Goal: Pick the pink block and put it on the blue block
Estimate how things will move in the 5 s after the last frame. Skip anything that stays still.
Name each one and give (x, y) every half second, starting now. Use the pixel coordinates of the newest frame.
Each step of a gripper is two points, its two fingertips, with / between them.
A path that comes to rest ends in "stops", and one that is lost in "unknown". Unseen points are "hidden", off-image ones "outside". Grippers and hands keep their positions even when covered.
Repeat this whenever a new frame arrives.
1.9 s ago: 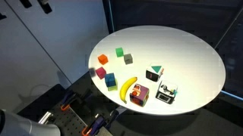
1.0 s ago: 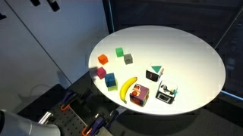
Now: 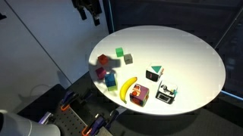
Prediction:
gripper: (97, 26)/(85, 20) (98, 38)/(89, 32) (102, 51)/(94, 44) (102, 53)/(94, 47) (102, 56)/(94, 49) (103, 63)/(95, 57) (101, 68)/(93, 61) (101, 72)/(93, 66) (103, 75)/(96, 68) (104, 75)/(97, 68) (105, 74)/(97, 68)

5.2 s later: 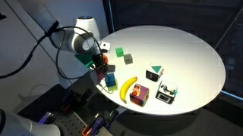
pink block: (101, 73) (101, 73) (101, 74) (100, 70) (101, 65) (102, 62) (103, 65) (106, 71) (107, 73) (108, 75) (108, 76)
gripper: (105, 75)/(98, 68) (105, 75)/(101, 72) (105, 75)/(101, 72) (104, 71)/(100, 67) (103, 66)/(99, 63) (106, 63)/(101, 60) (107, 66)/(102, 62) (108, 74)/(105, 68) (110, 76)/(107, 70) (111, 77)/(108, 71) (110, 79)/(108, 73)

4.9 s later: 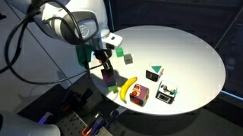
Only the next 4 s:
gripper: (110, 78)/(108, 73) (111, 80)/(106, 70) (111, 79)/(105, 69) (108, 76)/(102, 66) (104, 69)/(94, 62) (95, 66)/(82, 61) (87, 56)/(74, 49) (82, 54)/(70, 46) (82, 54)/(70, 46)

